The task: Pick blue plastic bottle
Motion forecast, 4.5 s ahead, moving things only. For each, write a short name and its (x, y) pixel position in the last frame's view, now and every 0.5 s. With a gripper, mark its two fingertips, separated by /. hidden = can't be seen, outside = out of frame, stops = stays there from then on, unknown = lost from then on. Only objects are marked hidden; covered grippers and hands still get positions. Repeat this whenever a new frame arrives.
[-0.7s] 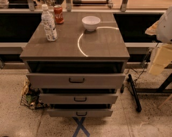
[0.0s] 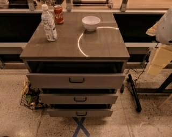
robot gripper: (150, 75)/(147, 33) (127, 62)/(129, 25) (103, 49)/(112, 18) (79, 38)/(92, 13) (70, 36)/(83, 13) (66, 36)/(81, 15) (58, 35)/(73, 17) (50, 34)/(65, 18) (43, 30)/(55, 18) (38, 27)/(49, 18)

